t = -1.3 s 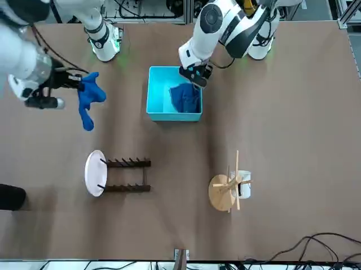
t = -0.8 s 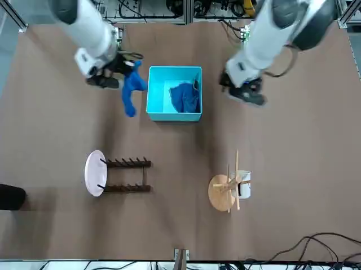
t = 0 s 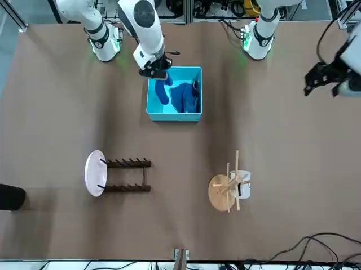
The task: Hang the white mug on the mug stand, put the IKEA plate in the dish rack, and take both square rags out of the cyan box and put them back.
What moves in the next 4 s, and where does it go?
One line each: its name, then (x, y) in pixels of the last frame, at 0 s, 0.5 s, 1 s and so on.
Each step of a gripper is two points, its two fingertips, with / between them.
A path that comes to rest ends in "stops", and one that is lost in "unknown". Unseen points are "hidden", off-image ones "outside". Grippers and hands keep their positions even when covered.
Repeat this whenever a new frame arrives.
blue square rag: (162, 88) (162, 88) (160, 95) stops
left gripper: (169, 74)/(166, 76) (169, 74)/(165, 77) (166, 76)/(159, 87) (140, 89)/(134, 99) (109, 104)/(105, 112) (78, 120)/(76, 125) (42, 119)/(39, 124) (31, 109)/(28, 115) (32, 108)/(29, 114)
right gripper: (306, 95)/(334, 96) (326, 93)/(354, 93) (326, 101)/(354, 101) (323, 104)/(351, 105) (320, 106)/(347, 107) (317, 108)/(344, 109) (316, 108)/(343, 109) stops

